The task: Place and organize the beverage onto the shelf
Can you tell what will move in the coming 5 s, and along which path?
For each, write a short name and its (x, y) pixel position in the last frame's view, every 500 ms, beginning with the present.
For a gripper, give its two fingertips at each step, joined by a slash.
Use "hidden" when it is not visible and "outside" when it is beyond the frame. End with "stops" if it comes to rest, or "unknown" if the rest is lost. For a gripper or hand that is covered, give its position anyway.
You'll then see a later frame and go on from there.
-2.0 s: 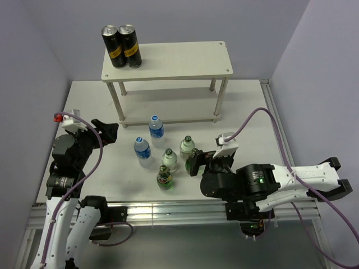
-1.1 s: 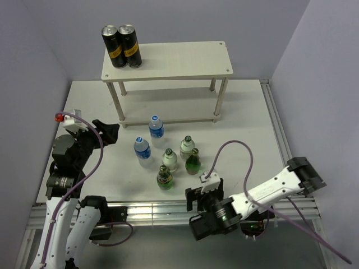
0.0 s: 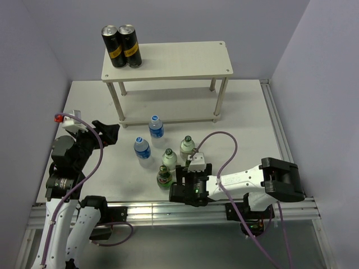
green glass bottle with red label: (193, 163) (193, 162) (193, 161) (193, 159) (194, 155) (190, 165) (194, 144) (184, 95) (210, 59) (209, 42) (200, 45)
robot's right gripper: (183, 171)/(202, 170) (183, 163)/(202, 163) (181, 158)/(199, 159) (182, 153)/(200, 156) (185, 153)/(200, 156) (181, 168)/(198, 169) (181, 142)/(200, 146) (180, 99)/(202, 101) (202, 69)/(224, 67) (197, 48)/(216, 48) (190, 53)/(208, 52)

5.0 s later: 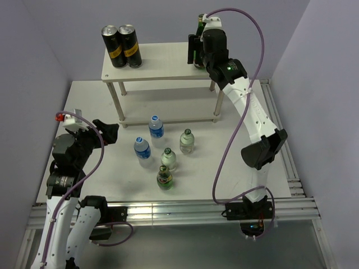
green glass bottle with red label: (200, 45) (205, 45) (207, 45) stops
clear glass bottle with green cap: (187, 142) (187, 142) (187, 142) (187, 142) (187, 142) (187, 142) (187, 142) (187, 142) (187, 141) (188, 140) (189, 130)
robot's right gripper: (190, 53)/(208, 52) (196, 51)/(213, 51) (195, 53)/(216, 54) (196, 57)/(217, 57) (199, 80)/(221, 80) (189, 142)/(208, 138) (183, 153)/(201, 150) (182, 149)/(200, 148) (178, 143)/(196, 144) (180, 139)/(192, 139) (185, 139)/(199, 139)

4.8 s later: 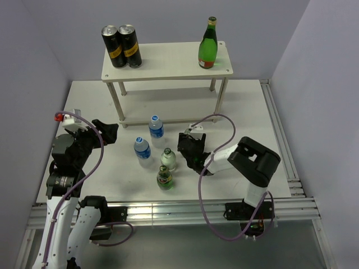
clear glass bottle with green cap: (189, 141) (190, 108) (190, 76) (188, 58) (186, 50) (187, 46) (188, 45) (189, 46) (192, 72) (196, 100) (197, 100)
robot's right gripper: (182, 139)/(196, 140) (186, 122)/(202, 122) (175, 75)/(195, 74) (175, 64)/(193, 63) (176, 57)/(193, 56) (177, 54)/(194, 54) (177, 53)/(194, 54) (176, 55)/(193, 55) (171, 87)/(188, 84) (187, 106)/(203, 105) (192, 116)/(206, 117)

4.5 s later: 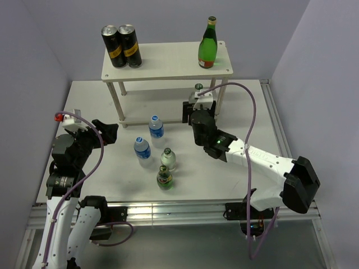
robot's right gripper: (187, 107)/(203, 106) (192, 116)/(206, 117) (194, 108)/(207, 110) (190, 101)/(203, 102) (192, 99)/(205, 100) (192, 99)/(205, 100) (190, 97)/(206, 99) (190, 98)/(207, 101) (187, 103)/(205, 105) (186, 124)/(206, 124) (188, 162)/(203, 155)

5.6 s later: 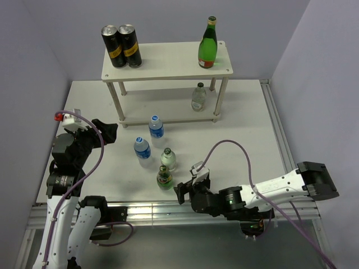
green glass bottle with colourful label: (164, 178) (164, 178) (164, 178) (164, 178) (174, 158) (178, 82) (181, 57) (187, 47) (188, 46) (187, 43) (187, 43)
robot's right gripper: (174, 188)/(191, 178) (158, 184)/(176, 174) (153, 180)/(171, 172) (153, 177)/(167, 171) (158, 156)/(174, 149) (162, 78)/(183, 74) (166, 54)/(185, 51) (178, 50)/(196, 49) (177, 48)/(195, 48) (174, 48)/(196, 48) (172, 62)/(194, 62)

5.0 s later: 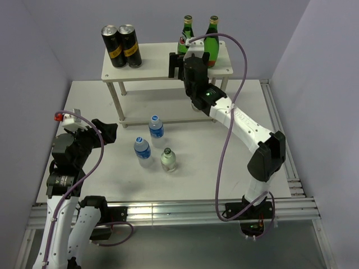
clear glass bottle with green cap: (168, 160) (168, 160) (168, 160) (168, 160) (168, 158) (167, 154) (176, 147) (184, 124) (182, 104) (183, 100) (184, 98)
robot's right gripper: (172, 63)/(194, 63) (173, 92)/(196, 90) (174, 161)/(194, 154) (166, 177)/(185, 170) (160, 166)/(178, 160) (158, 156)/(172, 153) (169, 147)/(183, 146) (177, 123)/(192, 124) (175, 104)/(189, 105) (177, 102)/(190, 104) (181, 101)/(194, 102)

